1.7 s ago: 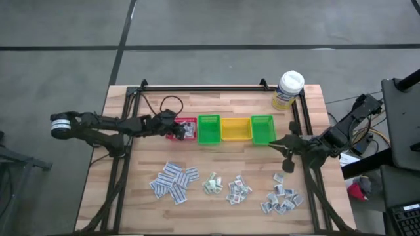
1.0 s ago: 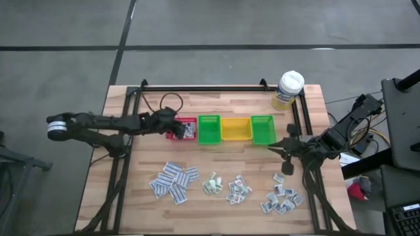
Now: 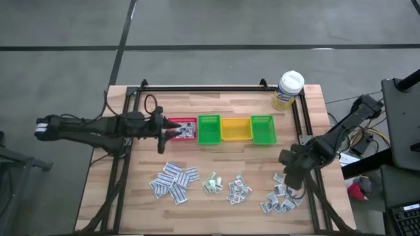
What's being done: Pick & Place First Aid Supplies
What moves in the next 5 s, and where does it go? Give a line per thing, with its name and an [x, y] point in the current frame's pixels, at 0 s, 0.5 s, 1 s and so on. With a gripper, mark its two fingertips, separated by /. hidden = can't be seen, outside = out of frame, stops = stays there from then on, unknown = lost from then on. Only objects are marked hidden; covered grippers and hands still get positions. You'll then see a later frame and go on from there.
small white first aid packet: [278, 178] [278, 178] [278, 178] [278, 178] [278, 178] [278, 178] [278, 178] [276, 175] [273, 174] [269, 171] [253, 155]
robot's left gripper: [181, 126]/[182, 132] [179, 132]/[180, 138] [175, 133]/[176, 139] [172, 135]/[172, 141] [172, 136]/[172, 142] [172, 136]/[172, 142] [172, 136]/[172, 142] [172, 136]/[172, 142] [172, 136]/[172, 142] [175, 137]/[175, 143] [185, 140]/[185, 145]
robot's right gripper: [284, 173]/[285, 172] [287, 178]/[288, 176] [286, 178]/[288, 173] [283, 179]/[287, 172] [283, 179]/[287, 173] [284, 175]/[286, 173] [284, 174]/[284, 174] [281, 173]/[281, 173] [283, 171]/[283, 171] [272, 168]/[272, 168] [256, 152]/[256, 152]

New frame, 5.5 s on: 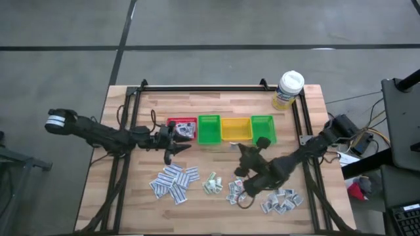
small white first aid packet: [234, 144] [220, 140] [219, 140] [217, 140] hidden hidden hidden hidden hidden hidden hidden
robot's left gripper: [192, 140]/[192, 146] [205, 141]/[205, 147] [216, 142]/[216, 148] [218, 138]/[218, 142] [217, 141]/[217, 141] [202, 130]/[202, 130] [189, 124]/[189, 124] [185, 127]/[185, 127] [182, 126]/[182, 126] stops
robot's right gripper: [239, 143]/[239, 143] [225, 139]/[225, 139] [225, 139]/[225, 139] [222, 140]/[222, 140] [223, 141]/[223, 141] [237, 141]/[239, 138] [245, 145]/[246, 143] [255, 150]/[257, 147] [270, 147]/[272, 144] [272, 155]/[272, 152] [275, 156]/[274, 153]

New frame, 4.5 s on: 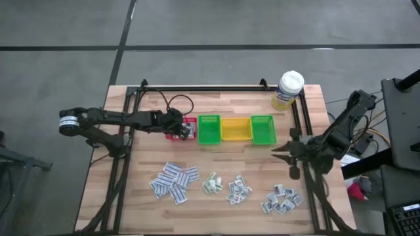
robot's left gripper: [182, 127]/[182, 127] [181, 126]/[181, 126] [181, 127]/[181, 127] [181, 126]/[181, 126] [176, 124]/[181, 127] [171, 114]/[177, 119] [180, 125]/[182, 132] [176, 132]/[177, 139] [173, 131]/[174, 138] stops
robot's right gripper: [272, 155]/[272, 152] [275, 156]/[274, 153] [278, 153]/[278, 151] [278, 153]/[277, 150] [278, 153]/[277, 150] [278, 153]/[277, 150] [276, 162]/[275, 160] [276, 174]/[276, 172] [284, 187]/[284, 185] stops

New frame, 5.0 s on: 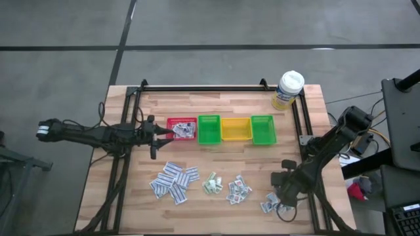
robot's right gripper: [282, 187]/[282, 183] [281, 184]/[281, 181] [283, 181]/[283, 179] [282, 182]/[283, 179] [282, 183]/[282, 181] [283, 183]/[282, 181] [283, 182]/[283, 182] [282, 184]/[282, 184] [285, 193]/[285, 192] stops

